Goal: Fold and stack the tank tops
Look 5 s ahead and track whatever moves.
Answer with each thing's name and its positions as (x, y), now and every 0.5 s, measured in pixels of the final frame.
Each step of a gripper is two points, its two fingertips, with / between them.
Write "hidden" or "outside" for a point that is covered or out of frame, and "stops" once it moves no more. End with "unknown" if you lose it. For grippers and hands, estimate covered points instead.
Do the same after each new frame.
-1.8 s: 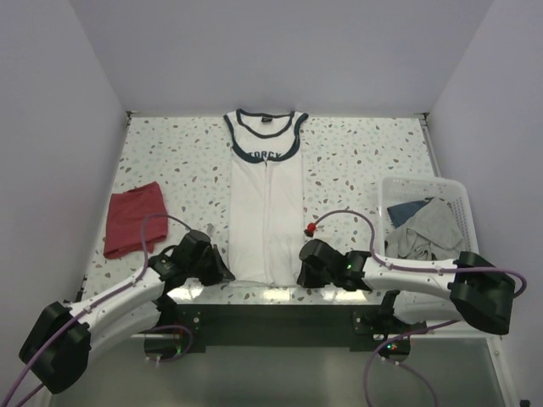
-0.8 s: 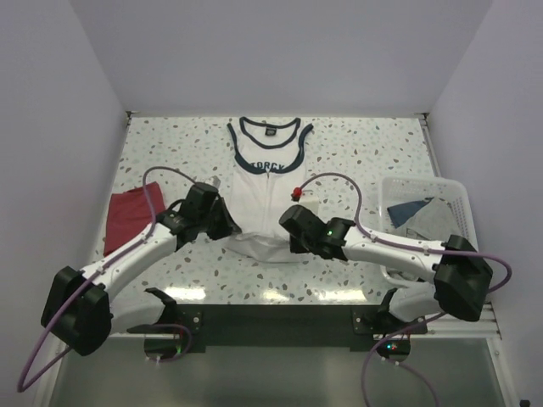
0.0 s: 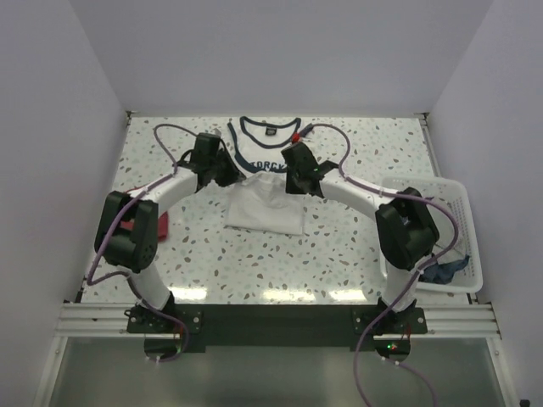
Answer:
white tank top with navy trim: (268, 177) (268, 176) (268, 176) (268, 176) (268, 176) (268, 176) (268, 176) (269, 176) (269, 176) (269, 177) (276, 204)
robot's left gripper: (244, 177)/(244, 177) (235, 169)/(245, 163) (250, 196)/(250, 196) (244, 216)/(244, 216) (251, 180)/(252, 180) (245, 172)/(246, 172) (238, 167)/(246, 161) (221, 222)/(234, 216) (225, 223)/(235, 218) (232, 224)/(233, 224) (240, 256)/(240, 255)
robot's right gripper: (292, 188)/(292, 188) (290, 175)/(302, 176) (285, 185)/(293, 185) (289, 179)/(297, 179) (286, 178)/(295, 178) (284, 221)/(292, 221) (286, 224)/(295, 224) (296, 224)/(310, 225) (293, 232)/(306, 234) (298, 231)/(298, 231) (311, 262)/(311, 262)

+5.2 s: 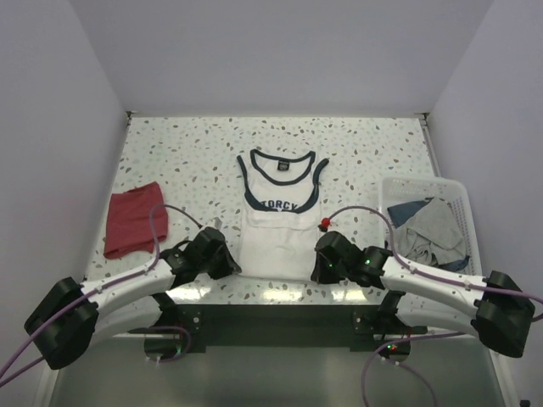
white tank top with navy trim: (280, 217) (280, 221) (281, 204) (282, 189) (281, 178) (281, 178) (279, 182) (270, 197) (272, 202) stops
robot's left gripper: (239, 269)/(239, 269) (237, 276)/(238, 276) (250, 227)/(250, 227) (253, 158)/(253, 158) (245, 146)/(256, 139) (232, 167)/(243, 158) (234, 219)/(247, 209) (216, 220)/(228, 209) (206, 201)/(220, 190) (179, 143)/(194, 132) (175, 142)/(191, 133)
robot's right gripper: (313, 277)/(313, 277) (316, 282)/(316, 282) (315, 233)/(315, 233) (321, 170)/(321, 170) (301, 143)/(318, 145) (296, 170)/(312, 168) (295, 205)/(309, 202) (260, 237)/(275, 234) (246, 215)/(262, 211) (234, 221)/(247, 212) (244, 219)/(249, 215)

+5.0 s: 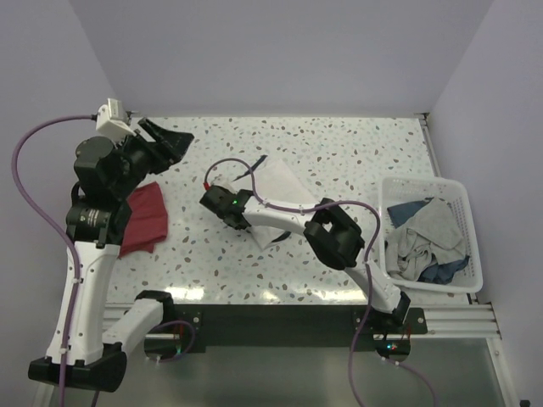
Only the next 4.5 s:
white tank top with navy trim: (272, 202) (244, 219) (193, 219) (165, 218) (153, 220) (148, 221) (143, 222) stops
robot's left gripper: (175, 142)/(191, 134) (167, 148)/(183, 141) (164, 162)/(181, 155) (165, 164)/(182, 158) (169, 164)/(185, 158) (171, 165)/(187, 159) (172, 167)/(188, 161) (176, 166)/(192, 159) (196, 164)/(211, 159) (252, 197)/(269, 197)
robot's right gripper: (246, 218)/(248, 216) (216, 215)/(216, 215) (168, 202)/(168, 202) (139, 194)/(139, 194) (130, 195)/(130, 195) (124, 204)/(124, 204) (113, 211)/(130, 207) (130, 209)/(150, 202) (208, 181)/(231, 177) (284, 198)/(312, 196)

